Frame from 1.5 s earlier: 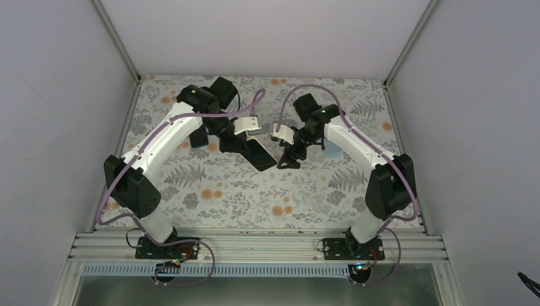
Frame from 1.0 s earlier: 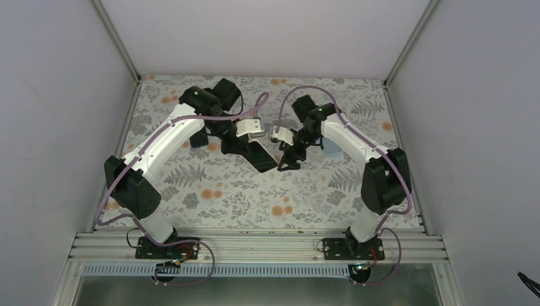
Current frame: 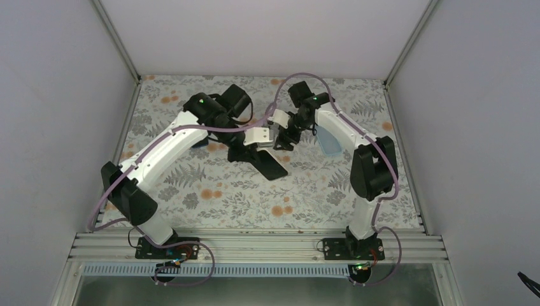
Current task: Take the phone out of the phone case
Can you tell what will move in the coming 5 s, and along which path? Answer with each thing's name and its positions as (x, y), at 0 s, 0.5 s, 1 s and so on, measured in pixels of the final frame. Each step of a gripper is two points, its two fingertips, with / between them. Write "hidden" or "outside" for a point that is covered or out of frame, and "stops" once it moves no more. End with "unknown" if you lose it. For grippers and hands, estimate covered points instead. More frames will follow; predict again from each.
black phone: (268, 164) (268, 164) (267, 164) (266, 162) (266, 161) (267, 161) (267, 161) (267, 161) (265, 153) (263, 142) (262, 131)
beige phone case: (268, 164) (268, 164) (267, 163) (267, 161) (267, 161) (267, 161) (267, 161) (267, 161) (265, 152) (263, 141) (262, 130)
robot's left gripper: (259, 159)/(259, 162) (259, 163)/(259, 166) (257, 160)/(257, 162) (258, 158)/(258, 160) (257, 157)/(257, 159) (257, 157)/(257, 160) (258, 157)/(258, 160) (258, 158)/(258, 160) (257, 152)/(257, 155) (257, 143)/(257, 146) (254, 127)/(254, 130)
robot's right gripper: (275, 149)/(281, 130) (279, 149)/(286, 129) (289, 173)/(291, 151) (287, 173)/(289, 151) (288, 170)/(291, 149) (288, 170)/(290, 150) (288, 172)/(290, 152) (288, 173)/(289, 154) (286, 162)/(290, 145) (283, 153)/(287, 137) (275, 136)/(279, 119)

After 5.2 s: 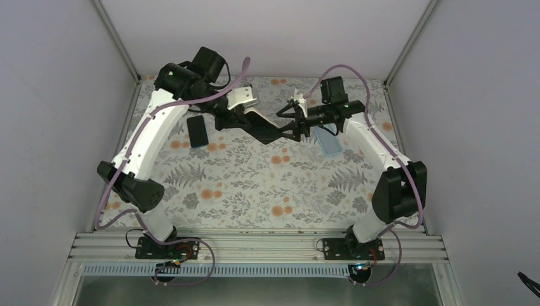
black phone: (261, 127) (259, 123) (254, 129) (247, 135) (251, 130) (261, 120) (271, 107) (275, 92) (278, 82) (282, 71) (283, 69)
beige phone case: (261, 126) (259, 123) (254, 129) (247, 135) (251, 130) (261, 119) (271, 107) (275, 92) (278, 82) (282, 71) (283, 69)
robot's left gripper: (251, 123)/(252, 126) (249, 121)/(249, 123) (247, 126)/(248, 128) (240, 132)/(241, 134) (243, 128)/(244, 131) (261, 99)/(265, 125) (254, 83)/(262, 113) (265, 88)/(275, 119) (278, 84)/(289, 113) (279, 82)/(291, 110) (278, 76)/(292, 103)
robot's right gripper: (273, 133)/(276, 116) (267, 130)/(268, 111) (255, 131)/(254, 113) (247, 140)/(247, 131) (253, 135)/(253, 134) (263, 129)/(263, 128) (277, 115)/(277, 114) (284, 94)/(284, 93) (288, 83)/(289, 83) stops

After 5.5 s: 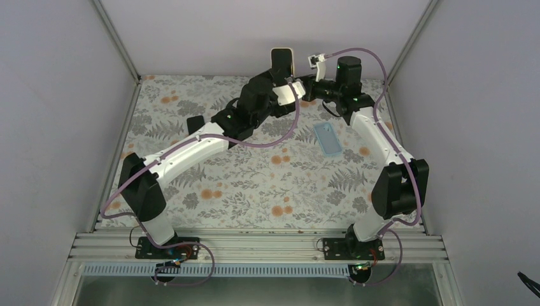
black phone: (283, 69) (283, 69) (282, 68) (282, 65) (283, 62) (281, 62) (278, 63) (274, 63) (263, 75) (247, 99) (245, 135)
beige phone case: (283, 69) (283, 69) (283, 68) (283, 65) (283, 62) (281, 62) (278, 63) (275, 63) (276, 82) (285, 118) (289, 145)
robot's left gripper: (278, 70)/(293, 95) (281, 72)/(295, 97) (280, 75)/(293, 95) (275, 78)/(285, 92) (271, 76)/(282, 90) (267, 73)/(275, 83) (268, 78)/(271, 82) (267, 80)/(268, 81) (256, 87)/(256, 88) (233, 104)/(234, 105) (240, 141)/(240, 143)
robot's right gripper: (288, 82)/(289, 82) (287, 82)/(288, 82) (287, 81)/(288, 81) (286, 78)/(287, 78) (285, 77)/(286, 76) (278, 80)/(279, 79) (272, 82)/(273, 82) (271, 81)/(271, 81) (278, 91)/(279, 91) (291, 130)/(292, 130) (295, 156)/(296, 156)

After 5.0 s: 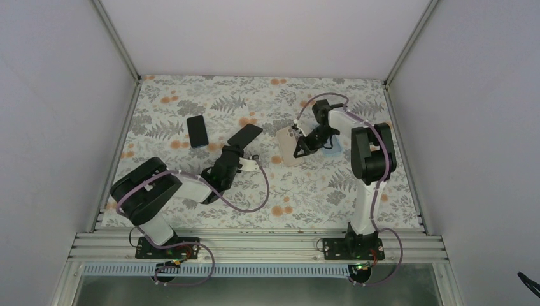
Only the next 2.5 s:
black phone: (245, 137) (251, 145) (262, 145) stops
robot's left gripper: (240, 142)/(240, 144) (248, 149)/(248, 150) (256, 154)/(255, 162) (265, 151)/(262, 176) (256, 150)/(255, 174) (169, 99)/(189, 116)
robot's right gripper: (296, 157)/(296, 156) (298, 158)/(305, 155) (302, 154)/(316, 144) (313, 145)/(330, 128) (363, 120)/(390, 114) (359, 124)/(385, 122)

